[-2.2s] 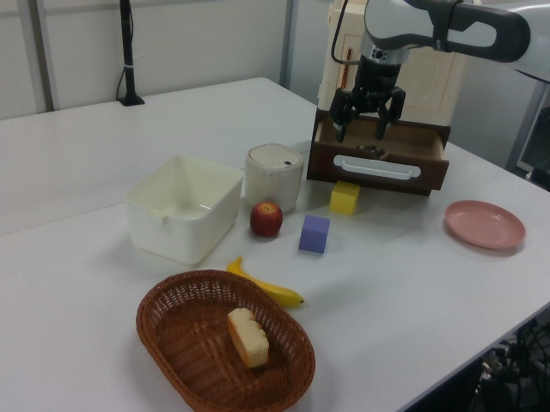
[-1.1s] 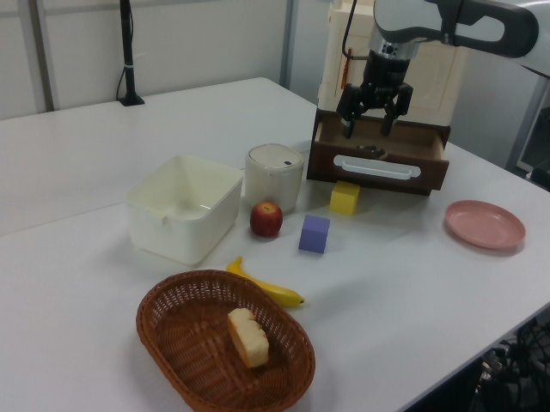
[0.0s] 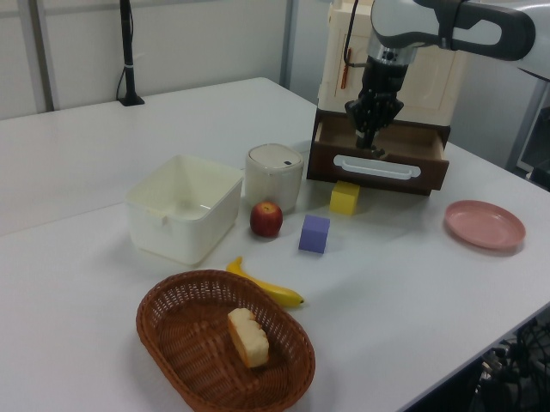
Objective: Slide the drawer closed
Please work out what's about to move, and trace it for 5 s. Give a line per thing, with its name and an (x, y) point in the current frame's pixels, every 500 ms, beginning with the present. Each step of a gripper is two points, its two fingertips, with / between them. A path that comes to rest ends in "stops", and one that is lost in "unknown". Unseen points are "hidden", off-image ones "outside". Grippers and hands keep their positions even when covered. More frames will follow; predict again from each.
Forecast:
gripper: (366, 146)/(361, 147) (364, 148)/(362, 148) (365, 160)/(365, 160) (352, 186)/(351, 186) (357, 181)/(356, 181) (357, 183)/(357, 183) (360, 181)/(360, 181) (364, 178)/(363, 178) stops

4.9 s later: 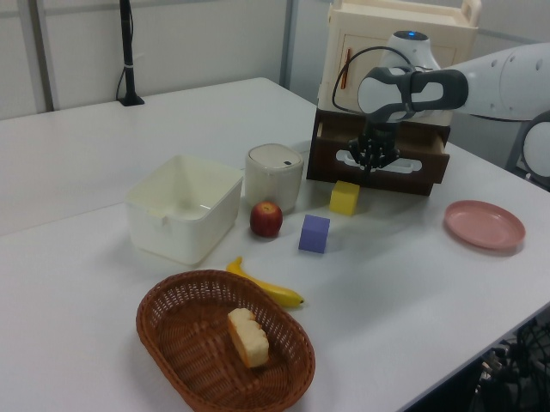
brown wooden drawer with white handle: (381, 150) (381, 148) (381, 146) (381, 145) (381, 144) (381, 143) (381, 141) (381, 140) stops
gripper: (366, 177)/(365, 177) (369, 174)/(368, 174) (372, 169)/(372, 169) (372, 167)/(372, 167) (371, 167)/(370, 167) (370, 165)/(370, 165) (371, 162)/(371, 162) (372, 160)/(372, 160) (372, 155)/(371, 155) (371, 153)/(371, 153) (371, 150)/(371, 150)

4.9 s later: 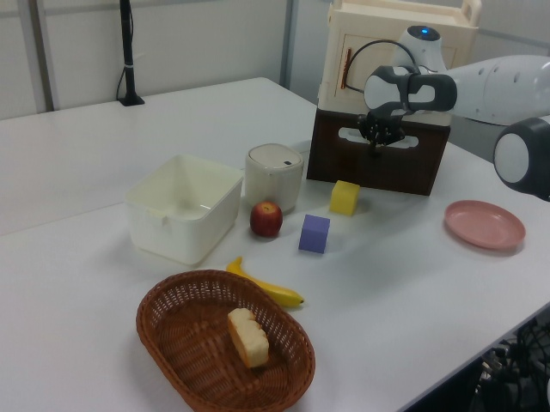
gripper: (371, 150)/(371, 150) (371, 150)/(371, 150) (371, 150)/(371, 150) (372, 149)/(372, 149) (369, 150)/(369, 150) (335, 162)/(335, 162) (332, 142)/(332, 142) (352, 133)/(352, 133) (362, 132)/(361, 132) (375, 128)/(349, 131) (387, 120)/(353, 123)

